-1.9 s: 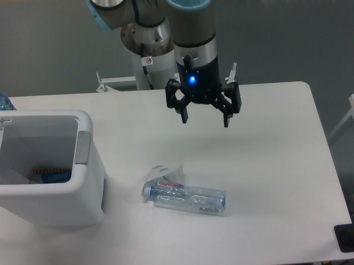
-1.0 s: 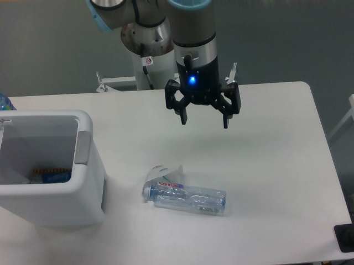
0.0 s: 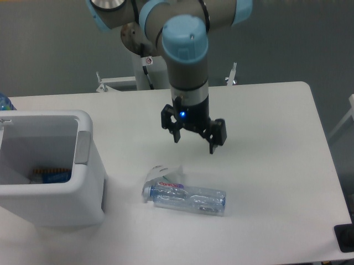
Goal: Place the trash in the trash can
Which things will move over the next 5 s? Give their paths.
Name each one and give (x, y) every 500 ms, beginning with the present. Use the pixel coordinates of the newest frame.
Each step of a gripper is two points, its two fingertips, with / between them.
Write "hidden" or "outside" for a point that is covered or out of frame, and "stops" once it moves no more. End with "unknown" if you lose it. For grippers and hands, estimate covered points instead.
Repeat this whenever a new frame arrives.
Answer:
crumpled white plastic wrapper: (163, 180) (163, 180) (163, 180) (163, 180) (164, 183) (168, 184) (173, 183) (173, 180) (162, 187) (121, 170) (71, 156)
clear plastic water bottle: (186, 199) (186, 199) (186, 199) (186, 199) (188, 200) (196, 200) (204, 201) stops
gripper: (211, 150)/(179, 140) (196, 171)/(170, 155) (189, 181)/(165, 163) (183, 182)/(161, 163) (174, 176)/(169, 172) (172, 172)/(172, 172) (172, 164)/(172, 164) (171, 159)/(171, 159) (165, 166)/(165, 166) (121, 144)/(121, 144) (75, 130)/(75, 130)

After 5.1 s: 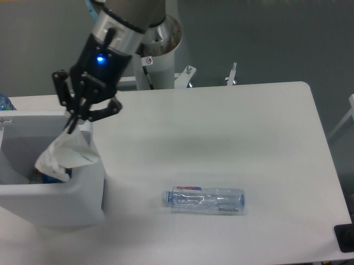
crumpled white plastic wrapper: (66, 155) (35, 149) (58, 171) (57, 173) stops
gripper: (69, 130)/(69, 130) (39, 128)/(38, 127) (56, 139)/(18, 112) (93, 159)/(50, 138) (165, 167)/(121, 156) (196, 192)/(161, 173) (208, 197)/(183, 176) (207, 204)/(188, 181) (193, 210)/(177, 186) (189, 212)/(173, 188) (185, 213)/(169, 188)

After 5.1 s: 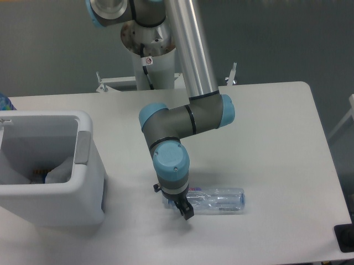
clear plastic water bottle: (205, 200) (207, 198) (209, 194) (209, 194) (215, 195) (210, 195) (198, 195) (162, 175) (102, 156) (52, 140) (29, 149)
gripper: (185, 213)/(170, 188) (186, 211)/(173, 190) (185, 210)/(173, 191) (185, 209)/(174, 192) (188, 208)/(177, 192) (190, 214)/(176, 199) (182, 221)/(159, 211) (163, 190)/(130, 186) (104, 171)/(66, 164) (45, 157)/(1, 147) outside

